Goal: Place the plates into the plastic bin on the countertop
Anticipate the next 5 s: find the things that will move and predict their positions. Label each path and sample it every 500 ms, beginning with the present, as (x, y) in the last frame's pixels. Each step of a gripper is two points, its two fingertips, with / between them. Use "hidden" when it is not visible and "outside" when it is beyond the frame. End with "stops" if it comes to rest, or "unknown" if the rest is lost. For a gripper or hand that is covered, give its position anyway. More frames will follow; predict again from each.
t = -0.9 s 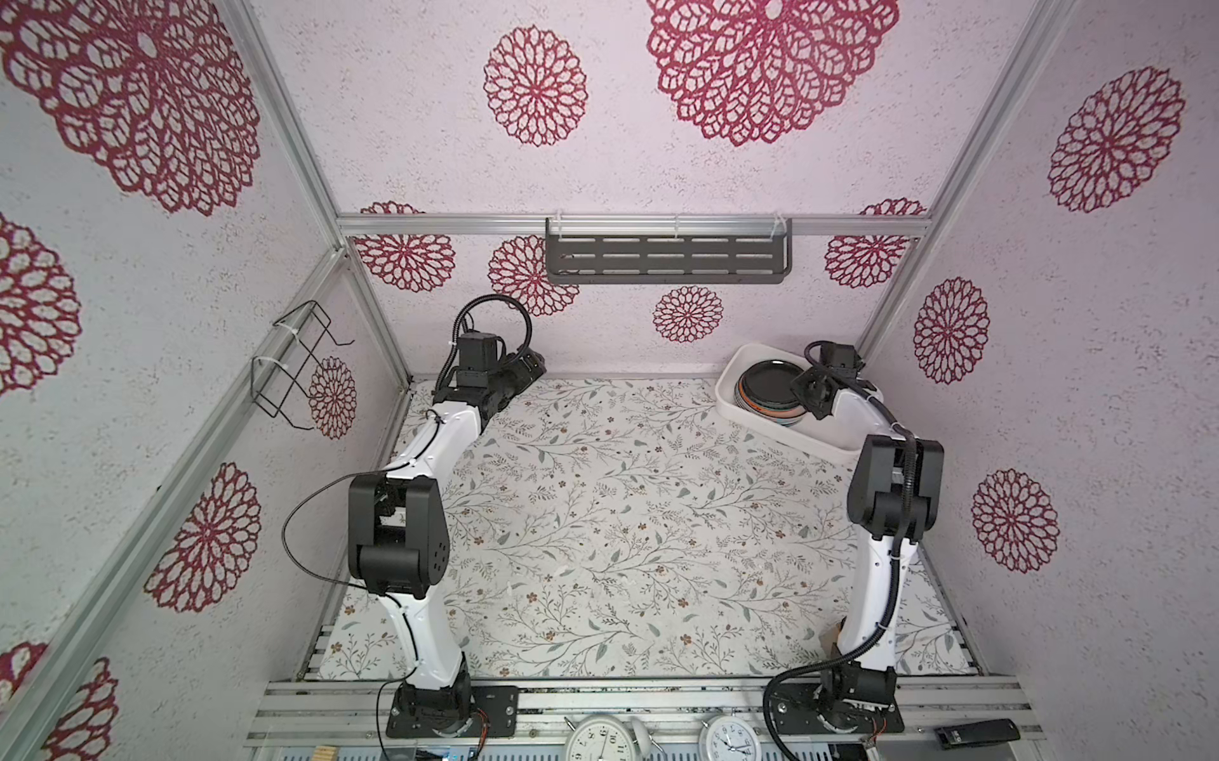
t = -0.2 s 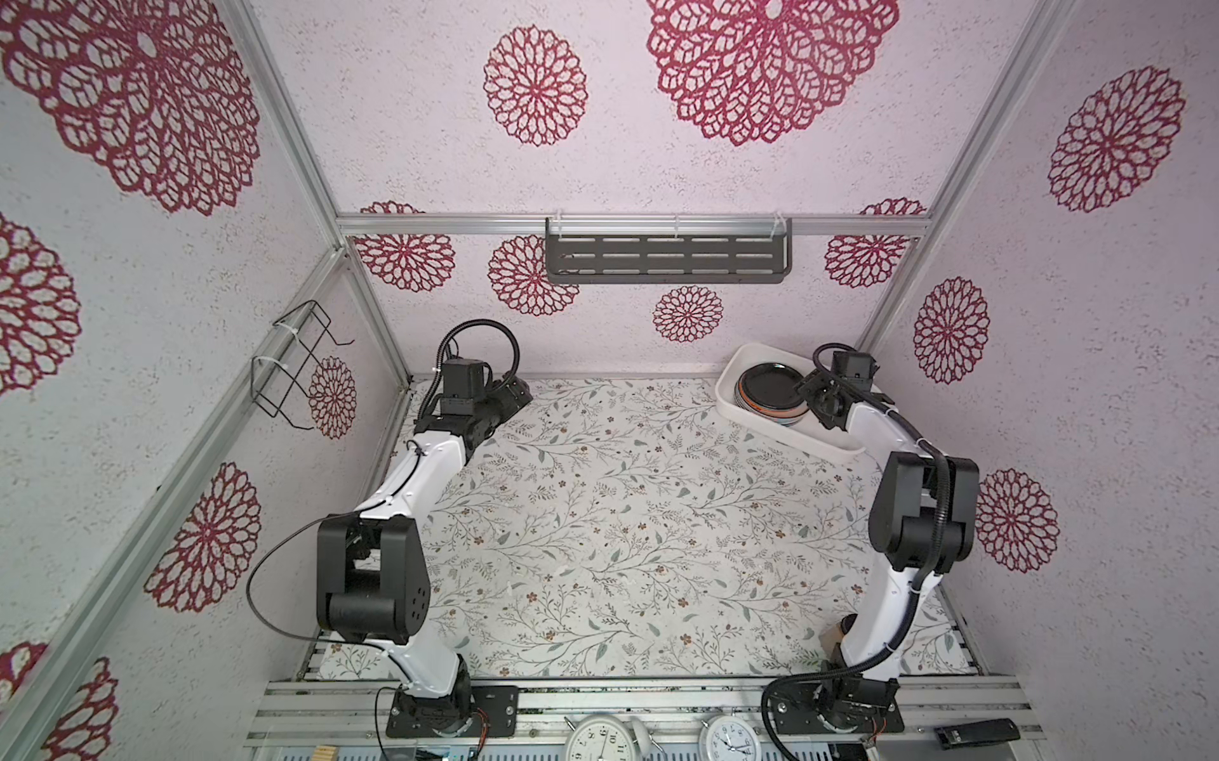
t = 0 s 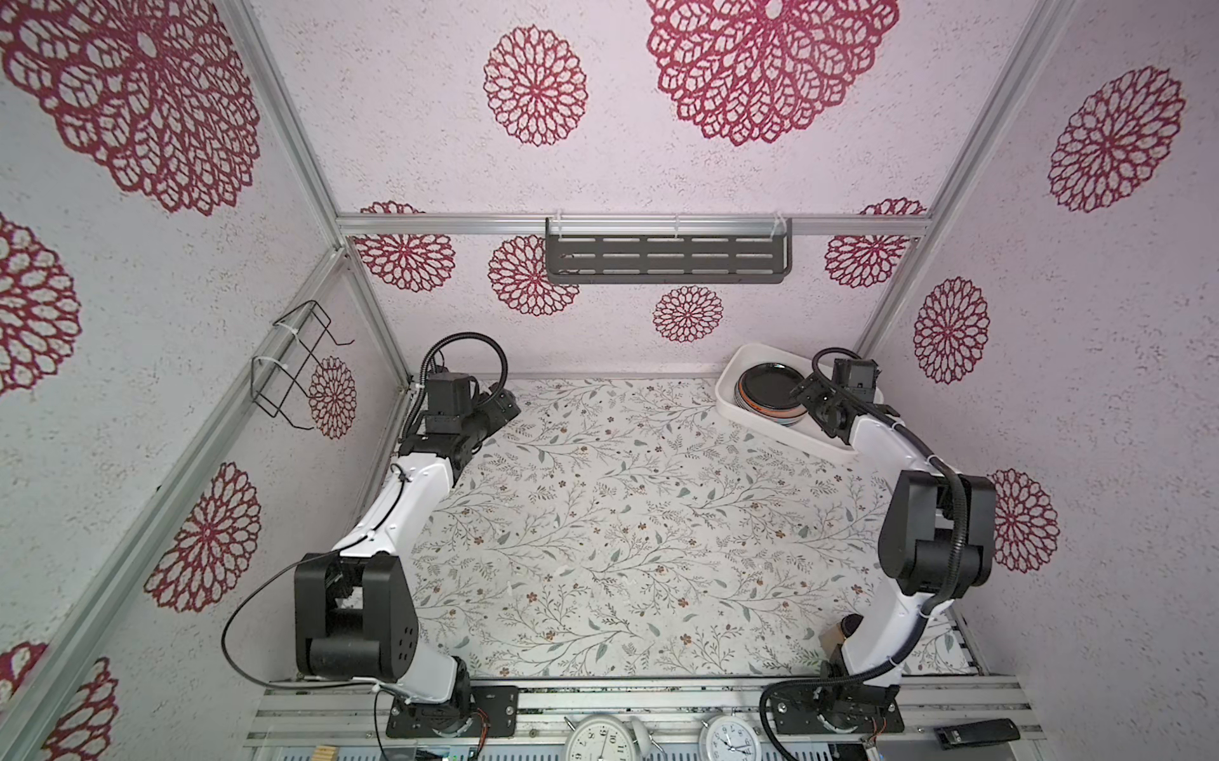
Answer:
robot's left gripper: (476, 423)/(510, 396) (390, 458)/(435, 429) (393, 501)/(439, 477) (403, 484)/(449, 466) stops
robot's right gripper: (799, 387)/(823, 413) (797, 420)/(833, 453) (806, 464)/(849, 497) (807, 470)/(853, 502) (804, 498)/(855, 517) (800, 486)/(851, 499) stops

